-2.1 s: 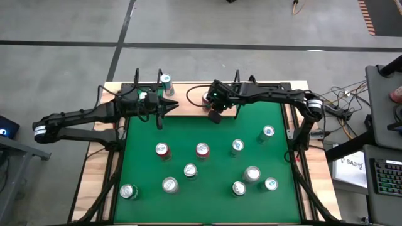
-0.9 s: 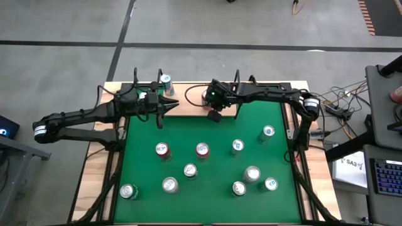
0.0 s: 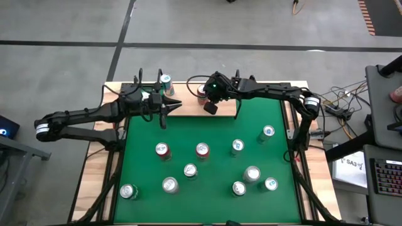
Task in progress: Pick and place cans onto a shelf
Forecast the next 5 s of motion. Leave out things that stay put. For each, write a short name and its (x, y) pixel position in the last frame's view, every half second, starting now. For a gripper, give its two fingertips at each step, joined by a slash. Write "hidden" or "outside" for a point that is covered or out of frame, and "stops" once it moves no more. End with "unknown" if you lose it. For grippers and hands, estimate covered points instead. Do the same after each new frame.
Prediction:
red soda can: (202, 95) (202, 95) (202, 94) (202, 94) (203, 93) (203, 92) (204, 91) (204, 90) stops
robot's right gripper: (207, 95)/(207, 95) (204, 98)/(204, 98) (197, 94)/(197, 94) (200, 87)/(200, 86) (203, 89)/(203, 89) (203, 87)/(203, 87) (202, 84)/(202, 84) (204, 92)/(204, 92) (202, 90)/(202, 89) stops

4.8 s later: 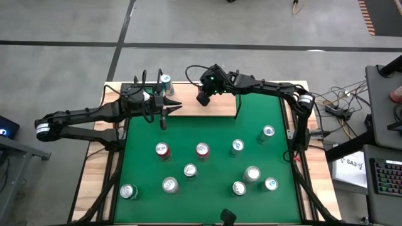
robot's left gripper: (182, 104)/(182, 105) (182, 103)/(182, 105) (181, 100)/(181, 102) (181, 100)/(181, 102) (181, 100)/(181, 102) (181, 100)/(181, 102) (182, 109)/(182, 110) (184, 116)/(183, 118) stops
robot's right gripper: (201, 88)/(201, 88) (202, 85)/(202, 85) (203, 84)/(203, 84) (203, 82)/(203, 82) (204, 81)/(204, 81) (203, 83)/(203, 82) (206, 114)/(206, 114) (215, 138)/(215, 138) (227, 159)/(227, 159) (247, 173)/(247, 173) (259, 169)/(259, 169)

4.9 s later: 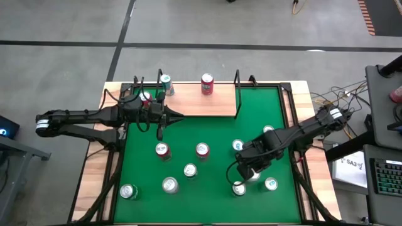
silver soda can: (251, 175) (251, 175) (251, 175) (251, 175) (251, 175) (251, 175) (251, 175) (252, 174) (252, 173) (252, 171) (245, 160)
robot's right gripper: (258, 171)/(258, 170) (259, 168)/(260, 167) (250, 173)/(260, 168) (245, 174)/(259, 168) (244, 173)/(258, 167) (246, 174)/(260, 168) (245, 175)/(258, 168) (246, 175)/(257, 170) (248, 174)/(259, 168) (248, 172)/(259, 165) (238, 165)/(248, 157)

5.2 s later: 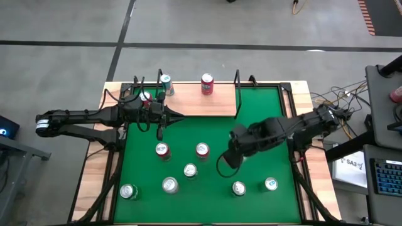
silver soda can: (240, 154) (213, 120) (216, 104) (219, 104) (222, 104) (221, 104) stops
robot's left gripper: (184, 116)/(183, 118) (184, 116)/(184, 117) (184, 115)/(184, 117) (184, 115)/(184, 117) (184, 116)/(183, 117) (184, 115)/(184, 117) (183, 116)/(183, 117) (184, 116)/(183, 117) (183, 116)/(183, 118) (186, 116)/(186, 118) (196, 118)/(196, 119)
robot's right gripper: (231, 154)/(241, 146) (212, 119)/(220, 110) (212, 107)/(219, 98) (218, 109)/(224, 100) (218, 104)/(226, 96) (218, 104)/(225, 95) (217, 104)/(224, 96) (215, 104)/(223, 95) (212, 101)/(220, 92) (211, 93)/(218, 83) (219, 91)/(219, 90)

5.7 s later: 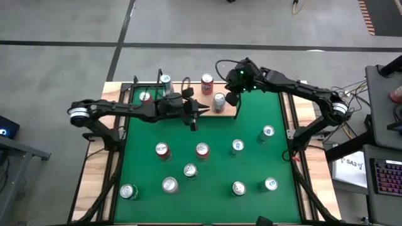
robot's left gripper: (210, 108)/(210, 109) (215, 109)/(216, 110) (215, 106)/(215, 107) (214, 103)/(214, 104) (209, 98)/(210, 99) (213, 105)/(213, 106) (208, 105)/(209, 107) (212, 104)/(212, 105) (212, 104)/(212, 105) (208, 101)/(208, 102) (208, 100)/(209, 101)
robot's right gripper: (225, 87)/(225, 87) (223, 88)/(223, 88) (221, 92)/(221, 91) (222, 94)/(222, 93) (223, 95)/(223, 95) (222, 97)/(222, 97) (220, 101)/(220, 101) (218, 86)/(218, 86) (218, 93)/(219, 93) (219, 95)/(219, 95) (221, 98)/(221, 98)

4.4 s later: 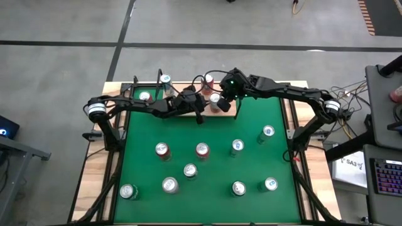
silver soda can: (215, 103) (215, 104) (215, 104) (215, 104) (215, 104) (216, 101) (218, 98) (219, 95) (221, 91) stops
robot's left gripper: (208, 101)/(209, 103) (208, 100)/(208, 101) (207, 97)/(208, 99) (202, 96)/(203, 97) (189, 100)/(190, 101) (180, 100)/(180, 101) stops
robot's right gripper: (219, 95)/(220, 95) (221, 98)/(221, 98) (222, 99)/(222, 99) (218, 92)/(218, 92) (212, 95)/(212, 95) (212, 100)/(212, 100) (213, 97)/(213, 97) (216, 92)/(216, 92) (217, 89)/(217, 89) (219, 93)/(219, 93) (220, 93)/(220, 93)

